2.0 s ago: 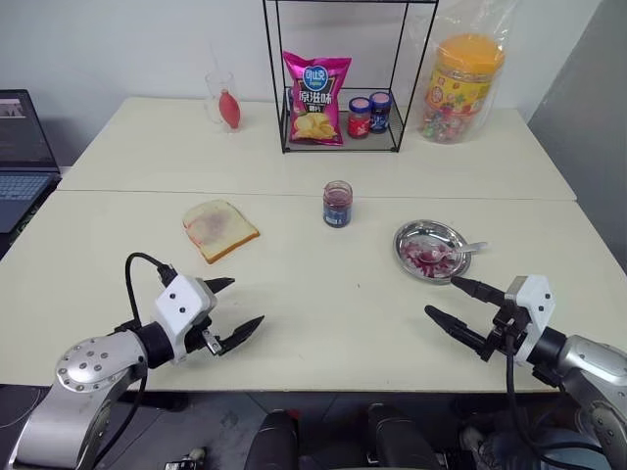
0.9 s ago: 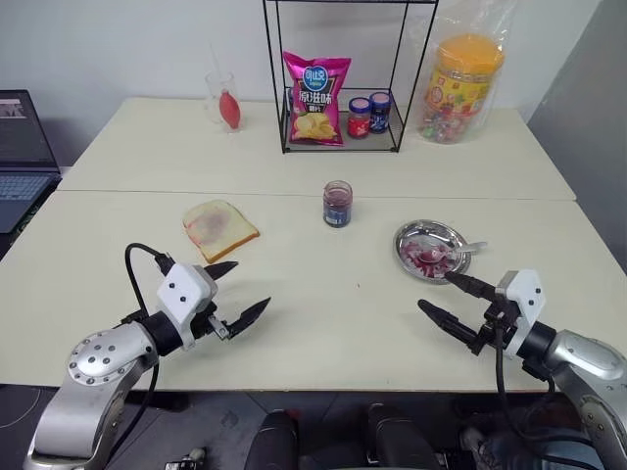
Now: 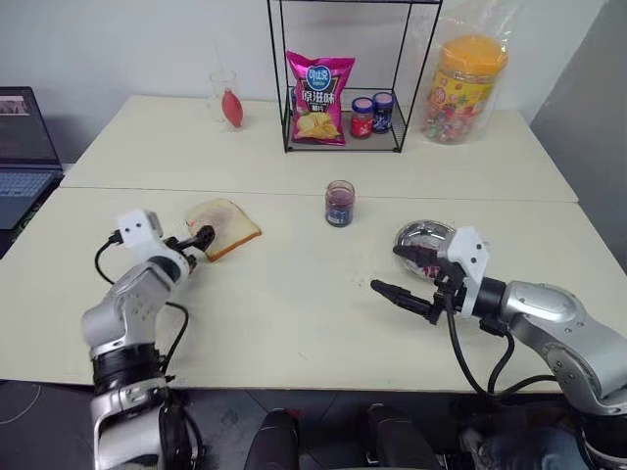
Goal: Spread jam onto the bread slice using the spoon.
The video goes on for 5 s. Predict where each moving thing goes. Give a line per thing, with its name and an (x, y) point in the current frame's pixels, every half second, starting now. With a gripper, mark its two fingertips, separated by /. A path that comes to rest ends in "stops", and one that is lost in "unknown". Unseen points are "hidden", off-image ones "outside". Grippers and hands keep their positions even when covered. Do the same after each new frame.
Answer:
white bread slice: (219, 230) (219, 230) (228, 228) (273, 260) (321, 294) (319, 296) (318, 296) (311, 297) stops
metal spoon: (451, 252) (451, 252) (451, 252) (451, 252) (451, 252) (451, 252) (450, 251) (445, 249) (444, 248) (444, 247) (447, 238)
left gripper: (194, 253)/(212, 230) (206, 236)/(214, 221) (206, 235)/(209, 226) (252, 254)/(255, 247) (304, 283)/(307, 278) (291, 279)/(300, 278) (267, 239)/(295, 265) (351, 250)/(360, 305) (370, 266)/(372, 323) (366, 269)/(369, 325) (355, 257)/(361, 311)
right gripper: (393, 249)/(370, 283) (389, 248)/(367, 284) (394, 246)/(372, 282) (410, 268)/(390, 306) (416, 294)/(400, 336) (421, 285)/(402, 325) (452, 247)/(424, 272) (505, 239)/(478, 229) (469, 245)/(466, 229) (466, 240)/(463, 226) (475, 226)/(473, 215)

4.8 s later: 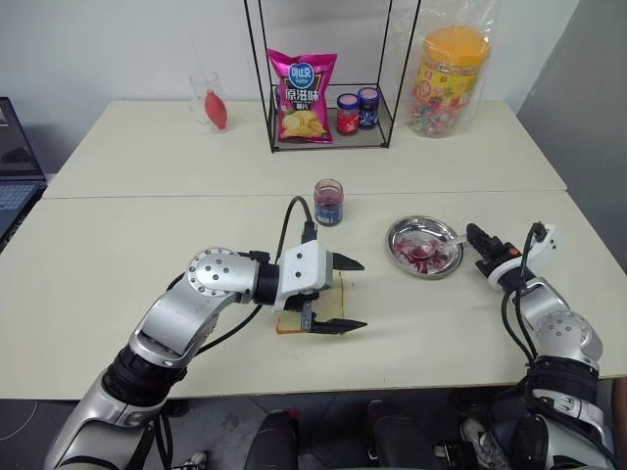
metal spoon: (443, 245) (452, 228) (427, 187) (366, 150) (339, 170) (332, 184) (330, 181) (331, 175) (333, 170) (334, 170) (331, 182)
left gripper: (365, 268)/(367, 324) (338, 240)/(350, 290) (296, 214)/(321, 255) (249, 198)/(286, 225) (237, 194)/(277, 215) (240, 195)/(281, 217) (244, 196)/(284, 217) stops
right gripper: (469, 236)/(468, 225) (483, 212)/(481, 200) (456, 161)/(454, 146) (383, 117)/(380, 102) (341, 144)/(338, 135) (329, 162)/(325, 155) (333, 157)/(329, 149) (338, 150)/(335, 141) (345, 145)/(341, 134) (346, 144)/(343, 132) (336, 159)/(332, 150)

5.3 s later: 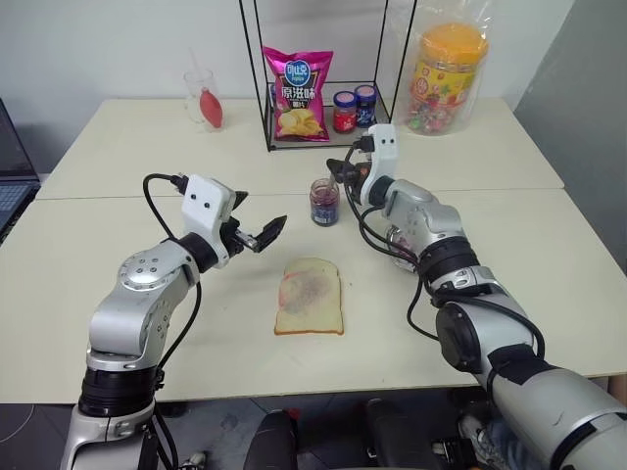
metal spoon: (329, 189) (331, 183) (332, 174) (333, 172) (336, 172) (338, 173) (342, 172) (345, 170) (346, 165) (334, 146) (311, 244)
left gripper: (248, 193)/(287, 215) (250, 192)/(289, 214) (252, 193)/(290, 215) (253, 192)/(290, 213) (252, 191)/(290, 213) (253, 188)/(291, 211) (254, 186)/(292, 210) (256, 185)/(294, 209) (253, 188)/(291, 212) (236, 210)/(273, 237) (229, 291)/(260, 324)
right gripper: (330, 168)/(326, 161) (337, 161)/(333, 153) (342, 149)/(339, 139) (346, 147)/(343, 135) (353, 146)/(350, 135) (357, 149)/(355, 138) (362, 148)/(360, 138) (368, 148)/(366, 137) (370, 143)/(368, 132) (361, 117)/(358, 105) (324, 211)/(321, 202)

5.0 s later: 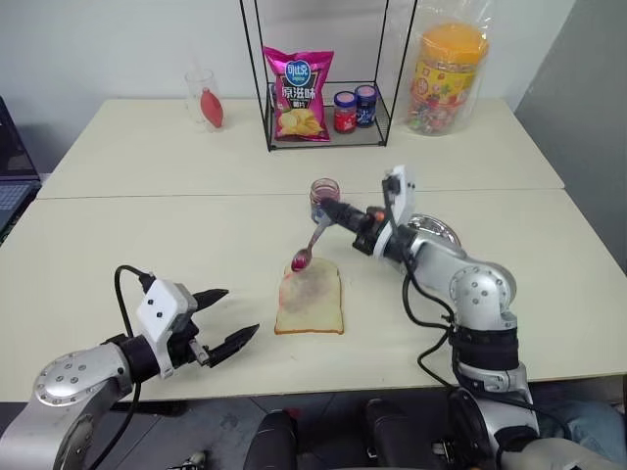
metal spoon: (311, 244) (309, 267) (312, 265) (318, 259) (315, 257) (310, 268) (322, 271) (324, 271) (323, 273) (329, 262) (329, 264)
left gripper: (229, 291)/(260, 324) (250, 298)/(277, 336) (258, 291)/(285, 330) (261, 285)/(288, 323) (253, 288)/(281, 327) (247, 293)/(274, 333) (254, 290)/(281, 330) (256, 287)/(283, 327) stops
right gripper: (324, 211)/(321, 202) (308, 239)/(304, 232) (305, 241)/(301, 236) (315, 235)/(311, 228) (323, 228)/(319, 219) (326, 237)/(323, 229) (339, 241)/(335, 232) (344, 241)/(340, 232) (345, 246)/(341, 237) (353, 236)/(349, 227) (353, 238)/(349, 229)

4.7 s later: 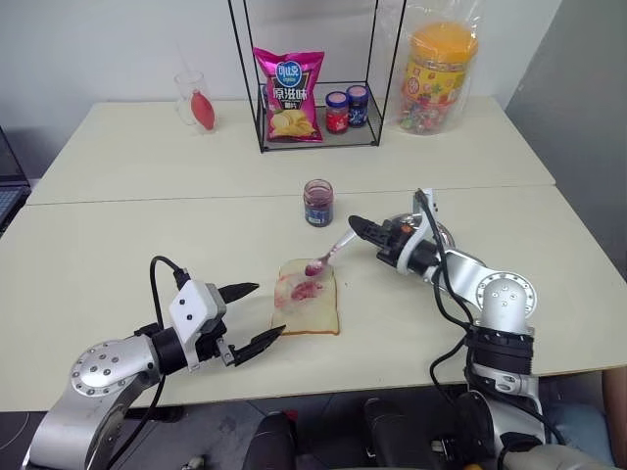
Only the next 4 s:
metal spoon: (329, 254) (328, 270) (367, 241) (421, 226) (451, 234) (449, 241) stops
left gripper: (260, 285)/(286, 325) (259, 288)/(285, 328) (279, 264)/(304, 308) (327, 244)/(347, 293) (374, 237)/(391, 287) (384, 232)/(402, 281) (360, 232)/(379, 279) (298, 236)/(321, 278) (233, 248)/(260, 287)
right gripper: (353, 227)/(349, 217) (353, 246)/(349, 237) (394, 218)/(390, 208) (451, 208)/(448, 196) (482, 221)/(480, 209) (477, 233)/(473, 217) (472, 235)/(461, 223) (468, 221)/(447, 228) (453, 229)/(426, 257)

